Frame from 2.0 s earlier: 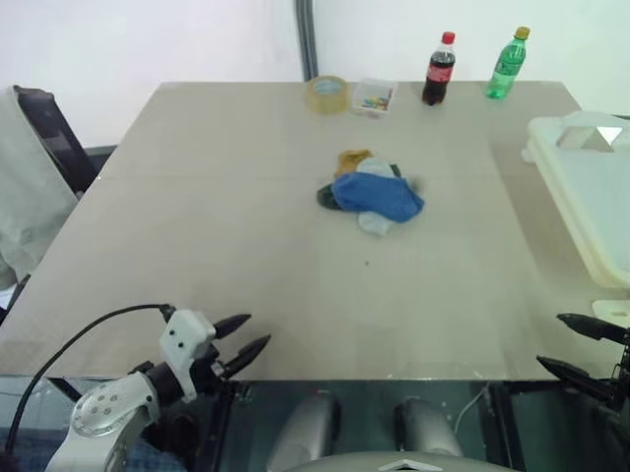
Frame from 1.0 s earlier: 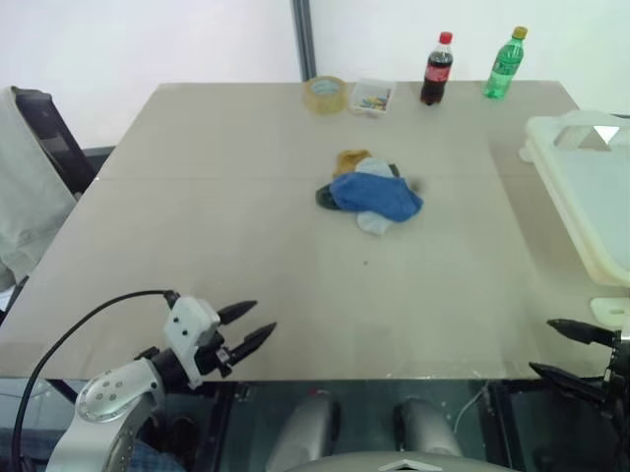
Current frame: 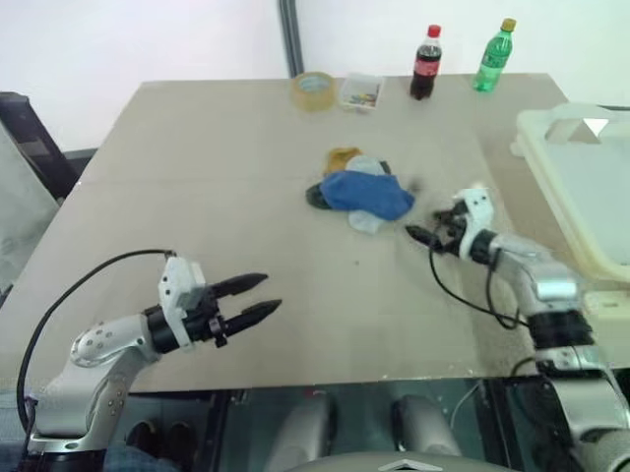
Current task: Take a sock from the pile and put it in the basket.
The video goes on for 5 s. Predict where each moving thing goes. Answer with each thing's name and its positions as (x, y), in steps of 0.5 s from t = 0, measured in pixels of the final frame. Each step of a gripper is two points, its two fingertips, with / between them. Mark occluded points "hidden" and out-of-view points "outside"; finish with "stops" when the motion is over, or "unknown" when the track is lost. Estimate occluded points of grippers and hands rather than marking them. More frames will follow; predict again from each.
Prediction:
blue ankle sock: (366, 194) (358, 193) (354, 193) (354, 193) (354, 193) (358, 197) (362, 286) (364, 278) (364, 278) (363, 278) (358, 278)
left gripper: (268, 275)/(282, 300) (269, 279)/(282, 303) (269, 278)/(282, 302) (270, 276)/(284, 299) (272, 277)/(286, 301) (272, 278)/(286, 302) (274, 281)/(288, 305) (277, 280)/(290, 305) (280, 264)/(295, 287) (271, 223)/(290, 245) (268, 220)/(289, 240)
right gripper: (433, 213)/(406, 227) (398, 204)/(377, 212) (393, 206)/(385, 210) (398, 202)/(383, 211) (398, 197)/(382, 208) (388, 214)/(382, 217) (405, 305)/(402, 312) (411, 269)/(408, 287) (425, 249)/(417, 285) (408, 206)/(400, 216) (401, 199)/(397, 202)

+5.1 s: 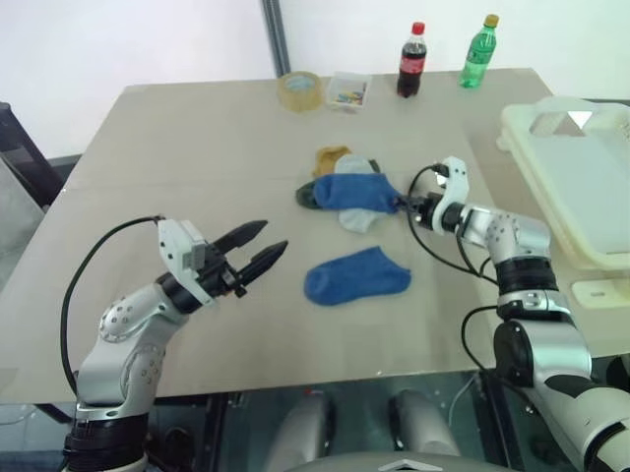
blue ankle sock: (356, 192) (356, 192) (356, 192) (356, 192) (356, 192) (354, 218) (358, 212) (361, 206) (360, 206) (359, 205) (356, 217)
left gripper: (268, 221)/(288, 241) (268, 223)/(289, 244) (271, 226)/(290, 247) (274, 226)/(292, 246) (273, 229)/(291, 249) (273, 229)/(292, 249) (299, 223)/(319, 238) (327, 216)/(343, 223) (329, 210)/(333, 212) (325, 210)/(329, 212) (312, 221)/(315, 224)
right gripper: (401, 200)/(397, 203) (403, 203)/(398, 206) (401, 206)/(395, 210) (401, 198)/(396, 201) (401, 197)/(397, 200) (379, 247)/(376, 251) (394, 225)/(391, 229) (406, 207)/(403, 211) (406, 212)/(403, 215) (405, 210)/(402, 213) (407, 218)/(404, 221)

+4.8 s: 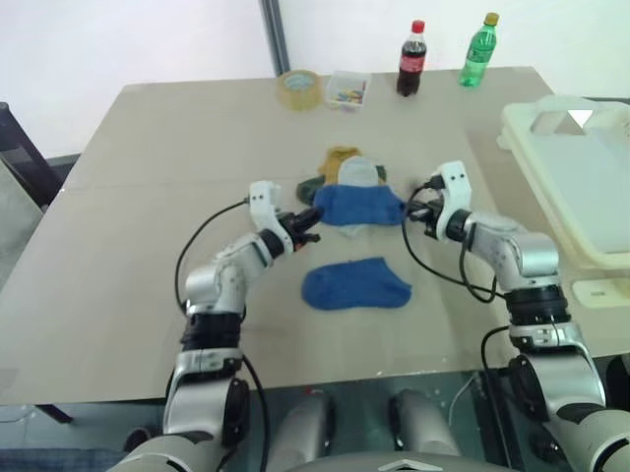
blue ankle sock: (356, 285) (356, 285) (363, 284) (365, 283) (366, 281) (369, 280) (371, 279) (375, 280) (380, 280) (390, 280) (396, 278)
blue ankle sock: (359, 205) (351, 236) (360, 286) (363, 283) (365, 279) (369, 277) (371, 278) (375, 279) (380, 279) (389, 277) (395, 275)
left gripper: (320, 208)/(323, 211) (299, 239)/(302, 242) (308, 292)/(311, 295) (313, 287)/(316, 290) (318, 282)/(321, 285) (321, 279)/(324, 282) (324, 278)/(326, 280) (330, 274)/(332, 277) (362, 274)/(363, 278) (377, 265)/(378, 278) (386, 260)/(387, 278)
right gripper: (407, 206)/(404, 208) (408, 238)/(405, 241) (414, 276)/(411, 279) (415, 275)/(412, 278) (415, 273)/(412, 276) (430, 261)/(407, 282) (398, 256)/(381, 285) (402, 260)/(384, 289) (403, 262)/(385, 291) (404, 262)/(388, 290) (413, 251)/(397, 283)

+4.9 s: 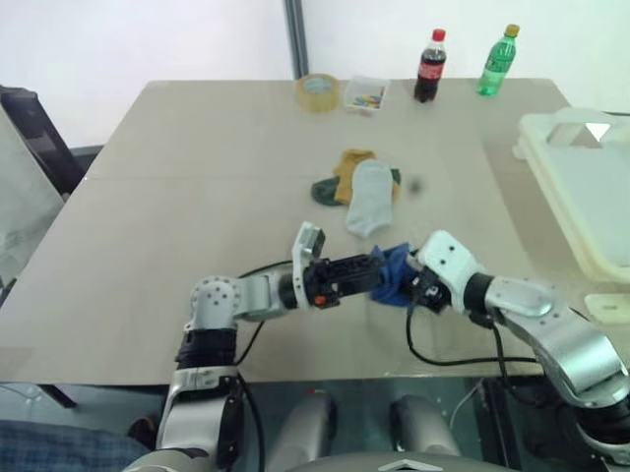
blue ankle sock: (396, 277) (397, 279) (398, 281) (397, 282) (388, 282) (405, 273) (473, 242) (572, 204) (618, 210) (615, 210) (621, 215)
blue ankle sock: (395, 274) (397, 277) (398, 279) (397, 281) (388, 281) (405, 272) (473, 241) (572, 203) (618, 209) (615, 209) (621, 214)
left gripper: (383, 259)/(384, 278) (397, 266)/(397, 278) (405, 274)/(405, 280) (404, 281)/(404, 285) (396, 290)/(396, 294) (372, 284)/(381, 306) (366, 253)/(387, 295) (388, 214)/(412, 260) (399, 196)/(425, 241) (392, 199)/(419, 243) (377, 204)/(404, 245)
right gripper: (411, 253)/(397, 284) (421, 245)/(400, 277) (432, 253)/(404, 275) (427, 278)/(405, 283) (403, 283)/(398, 287) (417, 273)/(413, 276) (487, 239)/(483, 242) outside (625, 196)/(622, 202) (618, 158)/(628, 202) (513, 242)/(493, 277)

